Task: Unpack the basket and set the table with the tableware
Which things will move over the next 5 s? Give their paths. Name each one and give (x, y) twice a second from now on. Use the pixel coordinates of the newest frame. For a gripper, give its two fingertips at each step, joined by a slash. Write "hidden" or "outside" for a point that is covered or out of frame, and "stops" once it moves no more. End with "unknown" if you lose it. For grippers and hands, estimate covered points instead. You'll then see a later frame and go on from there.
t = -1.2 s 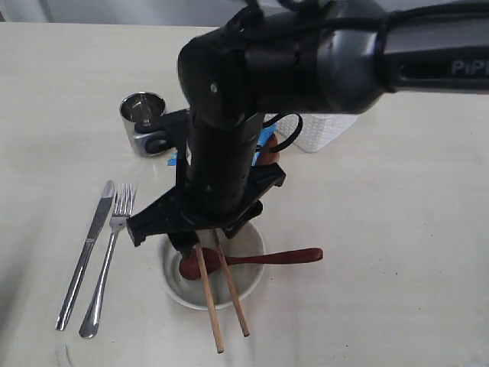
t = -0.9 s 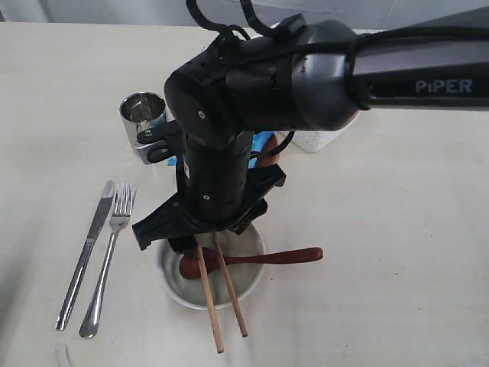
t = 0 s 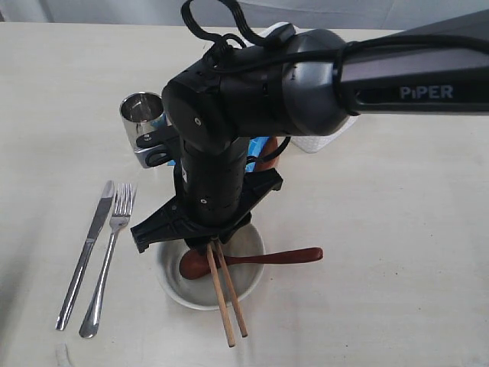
robot's right gripper: (198, 249)/(222, 237) (198, 249)/(221, 238) (198, 249)/(221, 238) (198, 249)/(221, 238) (191, 252)/(235, 229) (191, 198)/(221, 183) (270, 18)/(270, 18) outside stops

